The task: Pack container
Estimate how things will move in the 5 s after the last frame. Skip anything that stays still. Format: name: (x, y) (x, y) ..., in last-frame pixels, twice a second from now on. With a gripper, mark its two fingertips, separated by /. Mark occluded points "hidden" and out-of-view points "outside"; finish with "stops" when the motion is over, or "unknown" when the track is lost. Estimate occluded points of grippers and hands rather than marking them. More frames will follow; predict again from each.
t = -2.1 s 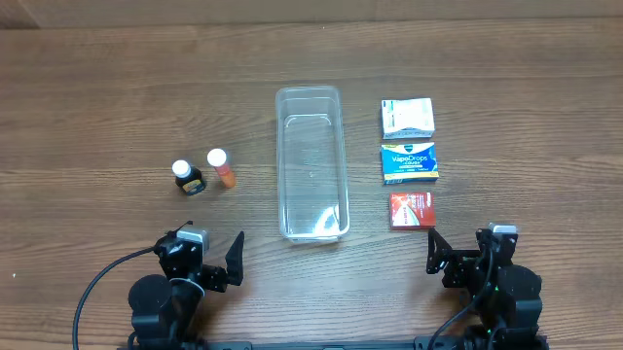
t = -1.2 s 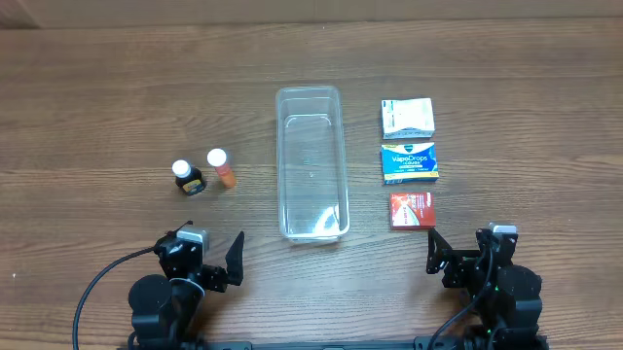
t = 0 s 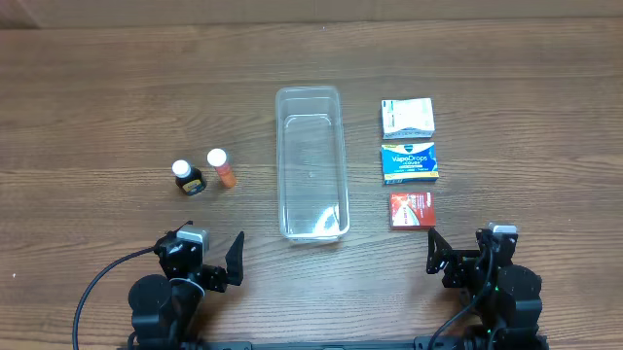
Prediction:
right gripper: (431, 228)/(483, 229) (418, 224)/(465, 209) (416, 199)/(449, 172) (428, 152)/(436, 119) (427, 129)/(423, 95) (430, 118)/(420, 83) (444, 104)/(417, 66) (436, 105)/(411, 63) (415, 136)/(405, 88) (409, 142)/(401, 93) (411, 136)/(404, 90)

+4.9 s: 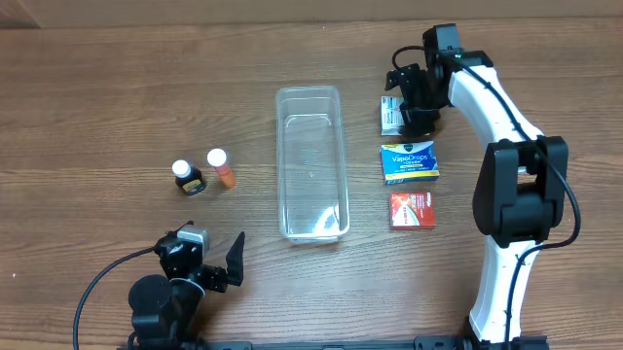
white medicine box: (406, 116) (406, 116) (405, 114) (406, 114) (406, 114) (406, 114) (410, 120) (369, 134) (330, 144) (306, 136) (305, 130)
blue VapoDrops box: (410, 162) (410, 162) (410, 162) (410, 162) (410, 162) (410, 162) (410, 164) (411, 170) stops
right gripper: (406, 135)/(400, 89) (424, 140)/(416, 92) (420, 137)/(412, 91) (419, 134)/(406, 90) (428, 131)/(404, 91) (428, 130)/(404, 92) (428, 133)/(403, 103) (380, 142)/(362, 117) (332, 149)/(327, 129) (294, 145)/(319, 131) (291, 138)/(318, 126)

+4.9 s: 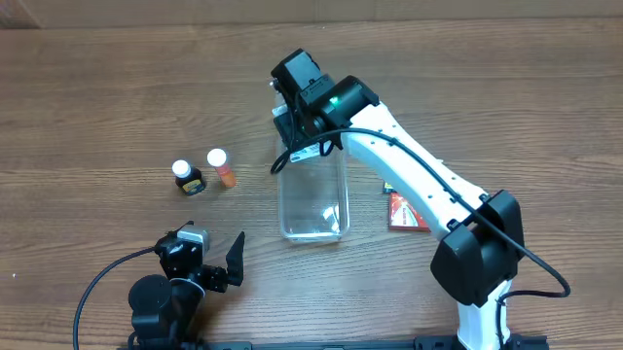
right gripper: (290, 140)/(316, 126) (296, 130)/(326, 123) (294, 136)/(327, 130) (291, 139)/(329, 134) (294, 119)/(332, 116) (296, 115)/(332, 114) (296, 124)/(331, 126) (382, 123)/(380, 106) (456, 139)/(419, 101) (423, 184)/(396, 145) (424, 190)/(398, 151)

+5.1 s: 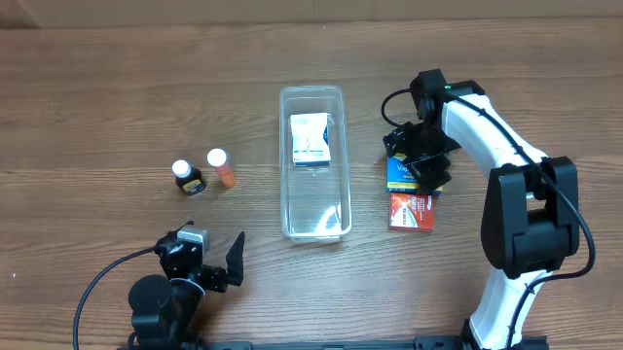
blue VapoDrops box: (415, 175) (422, 159) (425, 161) (426, 161) (426, 163) (396, 158) (346, 148) (307, 143) (309, 159) (311, 175) (311, 181)
right gripper: (424, 192)/(398, 152) (432, 179)/(405, 140) (433, 183)/(407, 143) (431, 181)/(409, 142) (435, 181)/(411, 143) (402, 175)/(389, 143) (343, 165)/(351, 141) (297, 157)/(323, 140) (304, 157)/(330, 142) (312, 157)/(338, 145) (309, 158)/(336, 148)

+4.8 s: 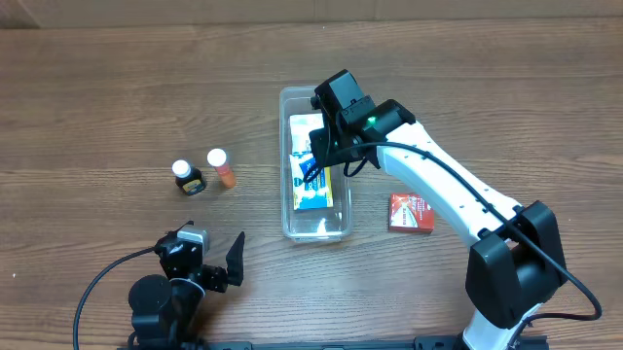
blue VapoDrops box: (311, 181) (311, 181) (311, 181) (311, 181) (311, 180) (310, 179) (311, 184) (313, 191) (313, 192) (314, 194) (316, 202)
clear plastic container: (314, 163) (314, 163) (314, 163) (314, 163) (314, 163) (314, 163) (316, 167) (317, 173) (317, 173) stops
right gripper: (315, 157)/(342, 146) (299, 160)/(328, 151) (301, 158)/(328, 151) (299, 156)/(327, 149) (298, 154)/(326, 147) (297, 151)/(325, 145) (299, 157)/(326, 151) (302, 166)/(328, 159) (304, 169)/(329, 163) (307, 175)/(331, 169) (306, 177)/(330, 171)

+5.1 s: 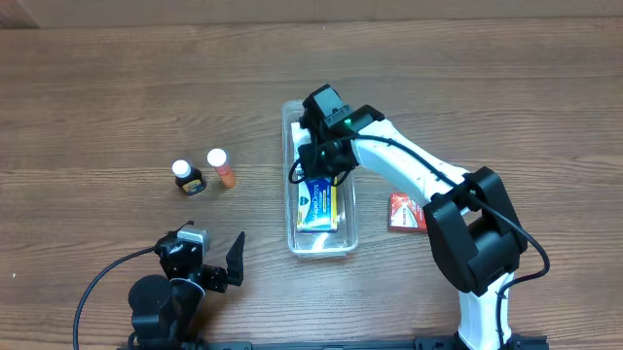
red medicine box: (412, 212) (412, 212) (412, 212) (412, 212) (412, 212) (412, 212) (412, 212) (412, 212) (411, 208) (411, 209) (406, 180)
right gripper: (306, 177)/(330, 171) (304, 174)/(328, 168) (373, 176)/(368, 160) (443, 179)/(408, 151) (462, 199)/(416, 163) (463, 220)/(428, 177) (443, 230)/(423, 182) (422, 245)/(410, 192) (420, 238)/(412, 188) (420, 238)/(410, 190) (421, 196)/(402, 164)

